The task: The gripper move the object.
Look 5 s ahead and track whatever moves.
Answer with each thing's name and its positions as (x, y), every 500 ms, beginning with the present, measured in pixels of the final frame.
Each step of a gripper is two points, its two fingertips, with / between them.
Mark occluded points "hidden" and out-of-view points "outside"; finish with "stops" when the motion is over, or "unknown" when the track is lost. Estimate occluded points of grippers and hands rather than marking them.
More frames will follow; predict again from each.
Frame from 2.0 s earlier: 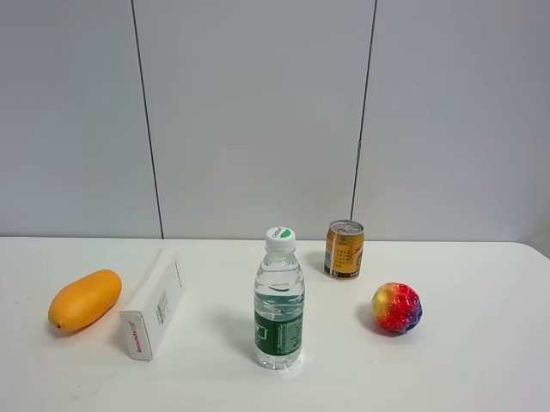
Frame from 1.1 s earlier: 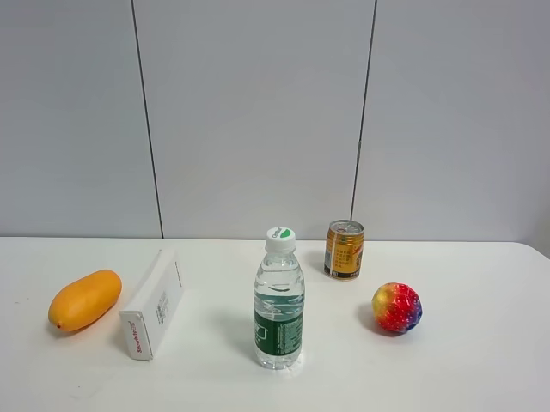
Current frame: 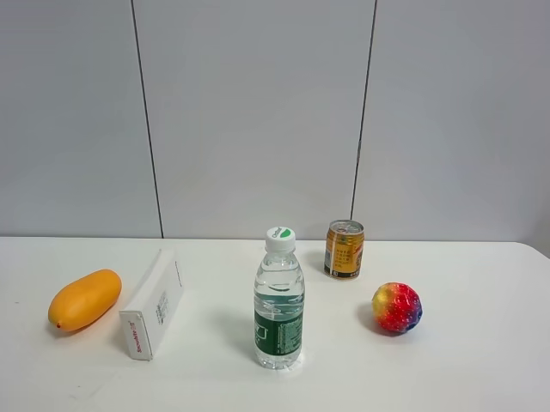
orange mango: (84, 300) (84, 300) (84, 300) (84, 300) (84, 300) (85, 300) (88, 302) (64, 247) (110, 151) (187, 193) (216, 246)
black gripper: outside (0, 194)/(66, 201) (22, 250)/(100, 258) (36, 279)/(107, 291) (47, 293)/(116, 304) (56, 299)/(121, 307) (61, 302)/(116, 312) (37, 247)/(94, 260) (78, 150)/(143, 168) (159, 191)/(213, 209) (193, 239)/(238, 261)

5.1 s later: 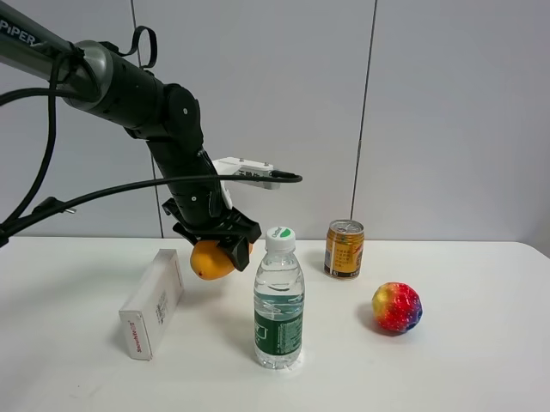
orange mango: (220, 257) (223, 271) (226, 285) stops
black gripper: (198, 249)/(242, 271) (203, 261)/(243, 288) (207, 277)/(244, 305) (210, 278)/(249, 307) (208, 272)/(259, 305) (213, 223)/(263, 248) (175, 120)/(230, 138) (43, 108)/(89, 123) outside outside outside

